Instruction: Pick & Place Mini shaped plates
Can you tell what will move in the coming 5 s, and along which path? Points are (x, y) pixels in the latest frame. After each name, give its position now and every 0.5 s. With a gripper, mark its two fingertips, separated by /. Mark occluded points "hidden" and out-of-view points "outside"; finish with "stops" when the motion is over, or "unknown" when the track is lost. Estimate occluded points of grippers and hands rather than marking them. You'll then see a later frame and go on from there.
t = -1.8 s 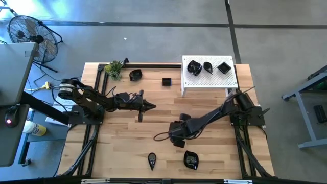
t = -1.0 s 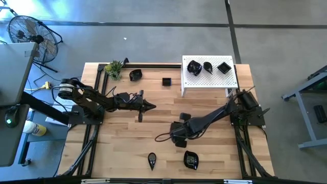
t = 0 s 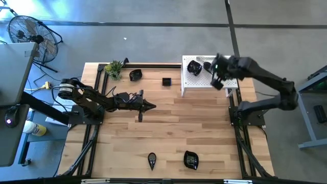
robot's left gripper: (156, 106)/(156, 107) (156, 107)/(156, 107) (156, 107)/(156, 107) (156, 107)/(156, 107) (156, 106)/(156, 107) (156, 99)/(156, 100) (154, 88)/(154, 88) (154, 95)/(154, 95) stops
robot's right gripper: (220, 74)/(220, 74) (223, 68)/(223, 68) (222, 69)/(222, 69) (222, 70)/(223, 69) (219, 71)/(220, 71) (208, 84)/(208, 84) (201, 102)/(201, 101) (196, 141)/(197, 138) (193, 155)/(195, 152) (193, 154)/(193, 153) (193, 140)/(193, 140)

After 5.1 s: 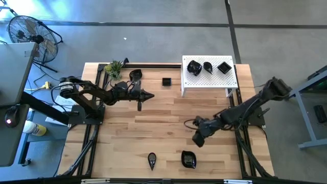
black leaf-shaped mini plate: (189, 159) (189, 159) (188, 160) (189, 148) (192, 122) (193, 116) (193, 116) (193, 116) (192, 117) (190, 107) (192, 81)
robot's right gripper: (193, 138)/(194, 138) (189, 154)/(191, 150) (190, 156)/(190, 155) (189, 148)/(189, 148) (195, 115)/(195, 115) (195, 109)/(197, 106) (193, 125)/(194, 121) (190, 123)/(191, 121) (191, 120)/(191, 120) (184, 118)/(184, 118) (187, 77)/(187, 77)

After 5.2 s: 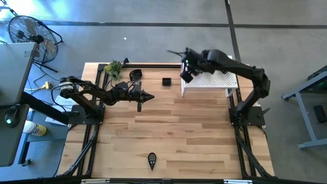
robot's left gripper: (154, 97)/(154, 97) (154, 97)/(154, 97) (154, 97)/(154, 97) (154, 97)/(154, 97) (154, 99)/(154, 99) (155, 98)/(155, 98) (159, 92)/(159, 92) (157, 83)/(158, 84) (156, 81)/(158, 82) (160, 78)/(163, 79) (161, 79)/(164, 80)
robot's right gripper: (191, 68)/(191, 68) (193, 66)/(193, 66) (191, 68)/(192, 66) (190, 69)/(192, 68) (182, 81)/(182, 80) (187, 99)/(187, 99) (189, 104)/(189, 104) stops

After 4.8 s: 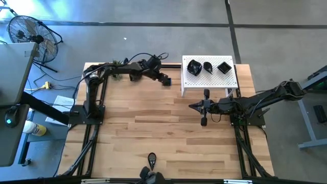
robot's left gripper: (162, 78)/(165, 79) (160, 80)/(163, 81) (160, 80)/(163, 81) (159, 81)/(162, 83) (158, 83)/(158, 84) (159, 74)/(160, 74) (159, 71)/(161, 73) (163, 71)/(164, 73) (165, 80)/(165, 80) (163, 81)/(163, 81) (162, 81)/(162, 81)

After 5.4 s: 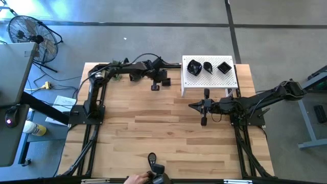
black square mini plate: (166, 82) (175, 83) (175, 83) (175, 83) (175, 83) (175, 83) (175, 83) (175, 83) (173, 84) (170, 89) (169, 90)
robot's left gripper: (162, 80)/(162, 81) (159, 81)/(159, 81) (169, 77)/(169, 77) (165, 81)/(165, 81) (154, 81)/(154, 81) (142, 84)/(142, 84) (139, 83)/(139, 83) stops
robot's right gripper: (188, 106)/(188, 105) (188, 105)/(188, 105) (188, 105)/(188, 105) (189, 102)/(189, 102) (181, 89)/(181, 89) (167, 81)/(167, 80) (171, 78)/(171, 76) (172, 80)/(172, 80) (172, 82)/(172, 82) (164, 90)/(164, 89) (163, 90)/(168, 84)

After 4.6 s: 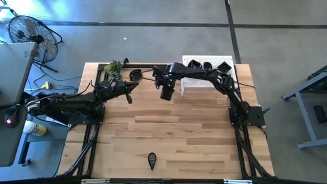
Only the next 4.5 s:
robot's right gripper: (166, 92)/(166, 90) (164, 89)/(170, 83) (165, 91)/(171, 85) (165, 92)/(171, 85) (165, 92)/(171, 86) (165, 92)/(171, 86) (163, 95)/(169, 89) (164, 95)/(169, 90) (162, 93)/(167, 89) (155, 83)/(159, 78)

